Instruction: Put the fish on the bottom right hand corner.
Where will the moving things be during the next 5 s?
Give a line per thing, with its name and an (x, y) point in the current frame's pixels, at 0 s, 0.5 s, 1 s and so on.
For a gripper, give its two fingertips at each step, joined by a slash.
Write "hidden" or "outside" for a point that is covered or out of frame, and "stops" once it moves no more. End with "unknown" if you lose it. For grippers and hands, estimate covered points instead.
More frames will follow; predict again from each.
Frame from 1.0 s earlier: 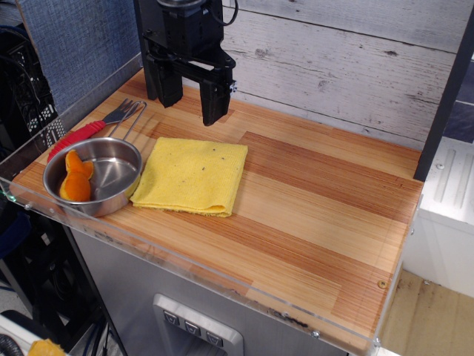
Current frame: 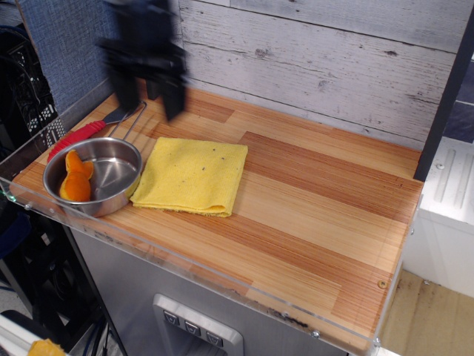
orange plush fish: (76, 178) (76, 178) (76, 178) (77, 178) (78, 179) (79, 180) (84, 182) (91, 177) (93, 151) (163, 133) (298, 213)
black robot gripper: (130, 110)/(173, 119) (66, 135)/(103, 147) (84, 163)/(127, 179) (65, 157)/(106, 172) (62, 171)/(102, 180) (62, 179)/(102, 187) (67, 183)/(110, 194) (83, 174)/(116, 186) (89, 145)/(116, 153) (157, 124)/(189, 137) (286, 204)/(326, 217)

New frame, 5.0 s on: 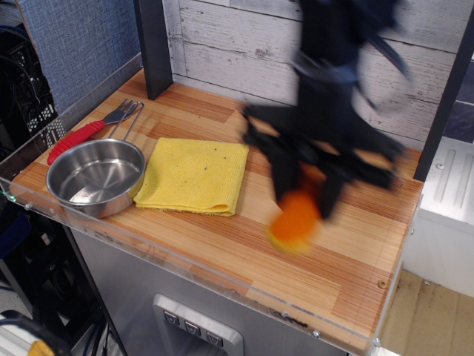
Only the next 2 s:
orange plush fish: (298, 213) (359, 276) (344, 260) (335, 258) (333, 261)
black robot gripper: (286, 204)/(326, 217) (339, 270)/(382, 282) (328, 255)/(367, 265) (301, 211)/(351, 221) (268, 146)/(341, 154)

